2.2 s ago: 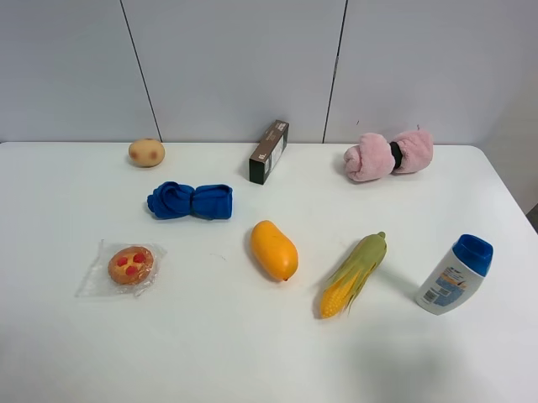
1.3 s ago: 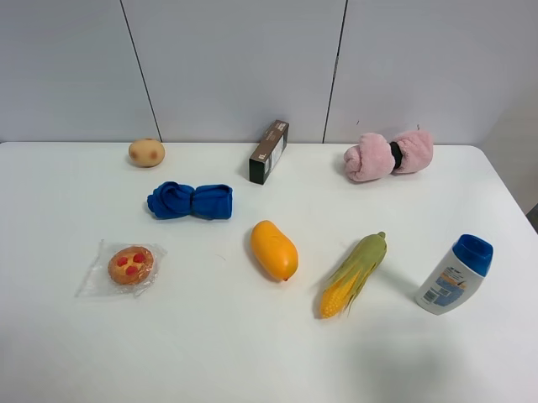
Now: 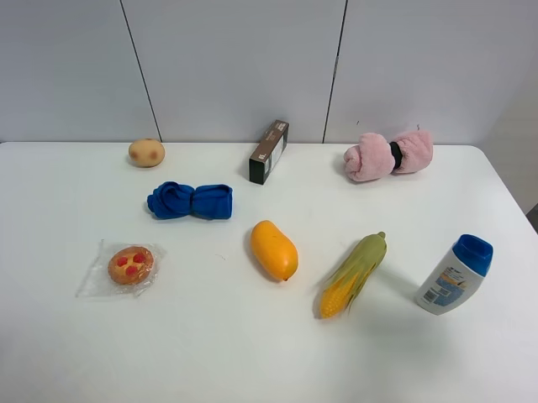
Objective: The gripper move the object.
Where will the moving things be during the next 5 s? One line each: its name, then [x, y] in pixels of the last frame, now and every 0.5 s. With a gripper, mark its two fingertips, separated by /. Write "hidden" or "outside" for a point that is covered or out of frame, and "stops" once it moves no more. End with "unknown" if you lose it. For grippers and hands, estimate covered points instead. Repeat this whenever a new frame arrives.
rolled pink towel with black band: [389, 155] [389, 155] [389, 155] [389, 155] [389, 155] [389, 155] [388, 154] [388, 140] [367, 117] [310, 114] [230, 198]
black robot gripper: outside [508, 114]/[536, 172] [463, 128]/[484, 182] [431, 121]/[447, 169] [409, 115]/[423, 158] [391, 131]/[405, 173] [373, 135]/[385, 170] [375, 130]/[384, 156] [352, 112]/[363, 135] [292, 118]/[300, 142] [233, 211]/[245, 230]

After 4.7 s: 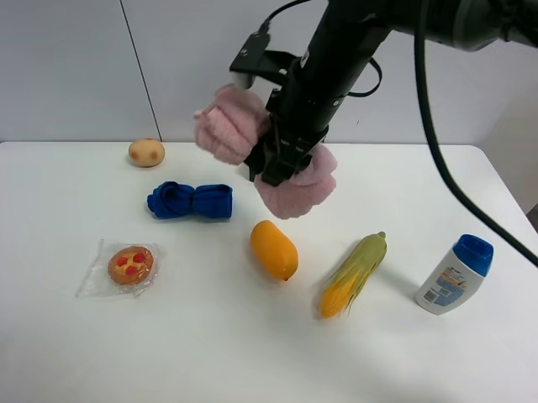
rolled pink towel with black band: [266, 153] [203, 234] [219, 262] [220, 275] [223, 284] [228, 288] [232, 293] stops
black robot gripper: [258, 165]/[271, 184] [214, 247]/[225, 265] [229, 272]/[239, 292] [229, 283]/[238, 303] [226, 283]/[230, 304] [219, 266]/[213, 293] [211, 249]/[196, 282] [214, 216]/[196, 245] [325, 135]/[290, 154] [480, 84]/[418, 103] [536, 120]/[502, 134]

